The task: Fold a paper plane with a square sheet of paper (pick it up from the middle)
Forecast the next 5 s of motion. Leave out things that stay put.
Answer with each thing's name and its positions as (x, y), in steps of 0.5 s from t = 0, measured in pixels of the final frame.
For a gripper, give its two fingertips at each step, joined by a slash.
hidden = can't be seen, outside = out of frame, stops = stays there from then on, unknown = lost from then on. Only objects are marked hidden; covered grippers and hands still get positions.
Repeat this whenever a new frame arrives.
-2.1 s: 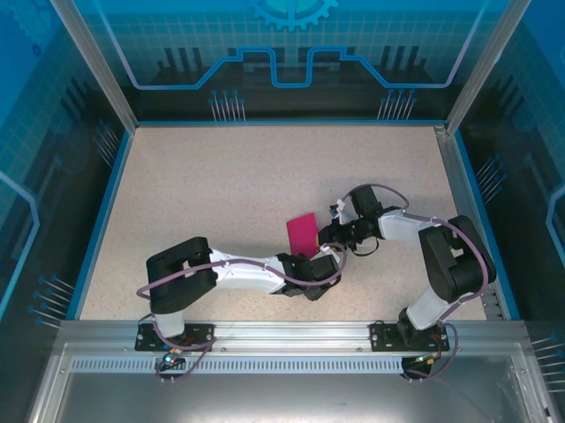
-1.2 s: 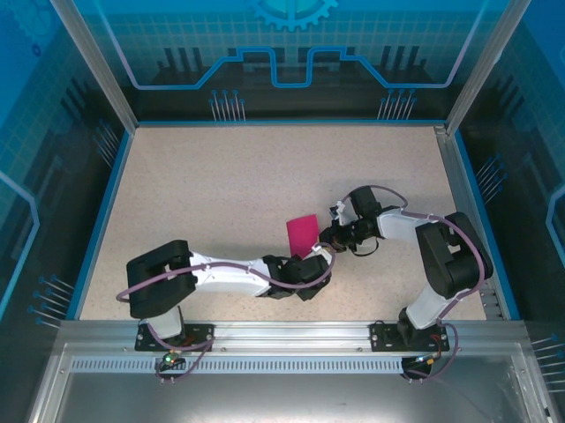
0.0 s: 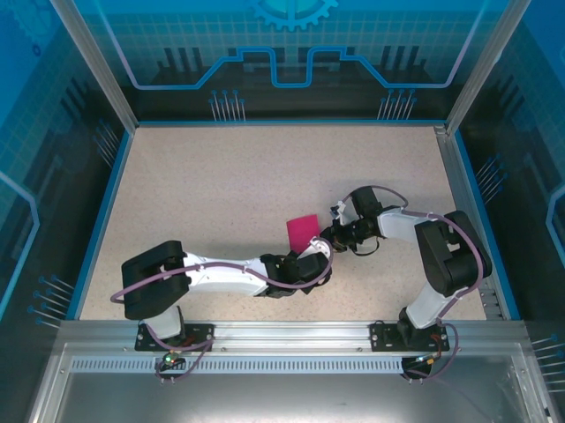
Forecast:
robot's left gripper: (307, 262)/(312, 267) (305, 265)/(305, 265) (303, 267)/(303, 267) (300, 267)/(300, 267) (294, 259)/(295, 259) (292, 257)/(293, 257) (288, 258)/(289, 258) stops
robot's right gripper: (317, 246)/(319, 246) (317, 246)/(321, 248) (316, 235)/(318, 235) (306, 234)/(308, 234) (305, 237)/(306, 237) (305, 237)/(306, 237) (305, 237)/(306, 237) (305, 237)/(306, 237) (305, 237)/(306, 237) (305, 237)/(306, 237) (309, 235)/(312, 236)

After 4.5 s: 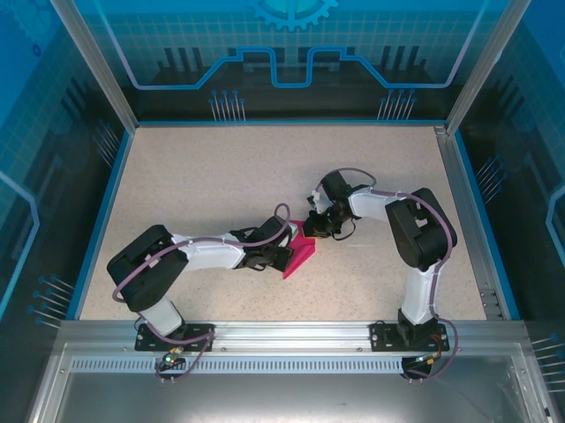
robot's left gripper: (287, 257)/(287, 258) (288, 257)/(288, 257) (288, 257)/(289, 257) (289, 256)/(289, 257) (289, 257)/(289, 257) (289, 257)/(289, 257) (289, 257)/(289, 257) (289, 257)/(289, 257) (288, 257)/(289, 257) (288, 248)/(295, 250) (302, 261)/(307, 261)
robot's right gripper: (305, 237)/(306, 237) (309, 235)/(312, 236) (300, 248)/(301, 249) (302, 257)/(304, 258) (304, 253)/(305, 253) (307, 252)/(308, 252) (312, 248)/(314, 248) (310, 245)/(312, 246) (306, 250)/(307, 251) stops

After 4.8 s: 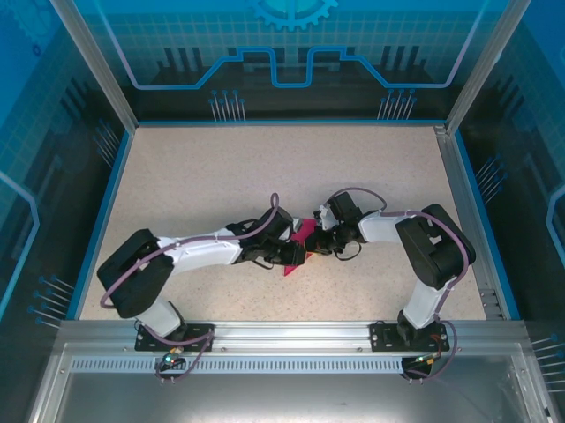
robot's left gripper: (298, 258)/(303, 259) (302, 263)/(307, 263) (299, 267)/(303, 267) (294, 264)/(299, 264) (297, 266)/(302, 264) (295, 268)/(298, 267) (289, 273)/(293, 272) (285, 277)/(289, 276) (291, 261)/(295, 260) (289, 271)/(291, 270) (289, 271)/(291, 270)

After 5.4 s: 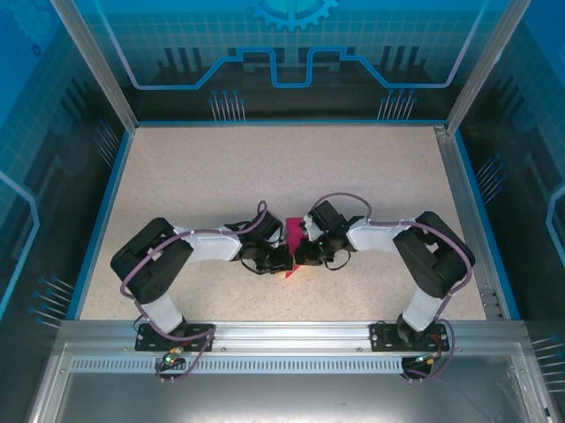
robot's left gripper: (289, 271)/(291, 270) (290, 271)/(291, 270) (291, 269)/(292, 269) (291, 269)/(293, 269) (290, 253)/(297, 253) (290, 249)/(294, 249) (283, 251)/(293, 251) (283, 262)/(301, 267) (286, 258)/(302, 264) (286, 259)/(295, 263) (288, 260)/(291, 261)
robot's right gripper: (296, 263)/(297, 263) (297, 262)/(299, 263) (310, 247)/(312, 248) (320, 238)/(323, 239) (321, 239)/(329, 242) (310, 244)/(318, 247) (306, 243)/(311, 244) (306, 243)/(309, 244) stops

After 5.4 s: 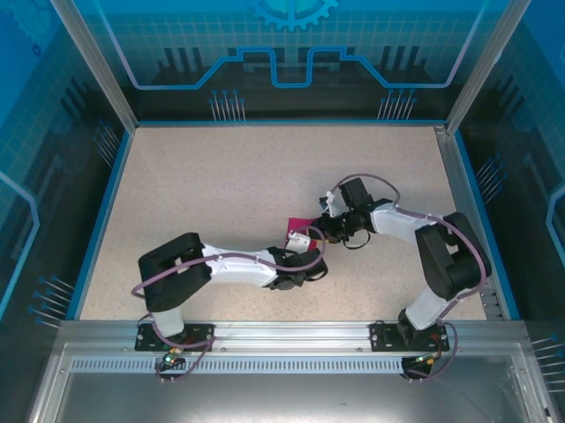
robot's right gripper: (307, 237)/(312, 238) (315, 237)/(321, 239) (297, 247)/(301, 248) (289, 241)/(293, 242) (289, 242)/(292, 243) (290, 243)/(294, 244) (289, 244)/(293, 245) stops

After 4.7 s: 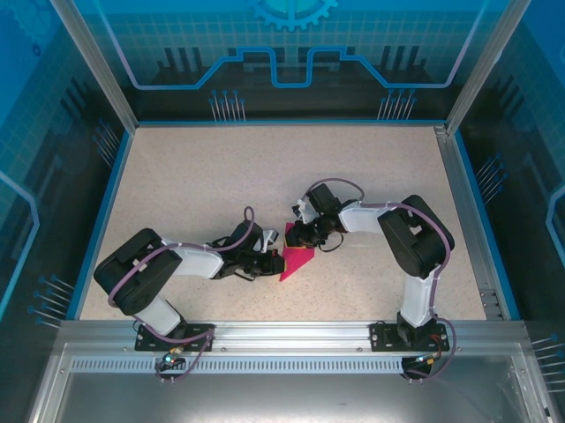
robot's left gripper: (285, 269)/(285, 269) (285, 269)/(285, 269) (285, 269)/(285, 268) (285, 269)/(285, 268) (281, 272)/(284, 271) (282, 271)/(284, 271) (282, 275)/(282, 275) (283, 276)/(283, 276) (276, 285)/(279, 284) (287, 265)/(290, 265) (292, 264)/(294, 264)

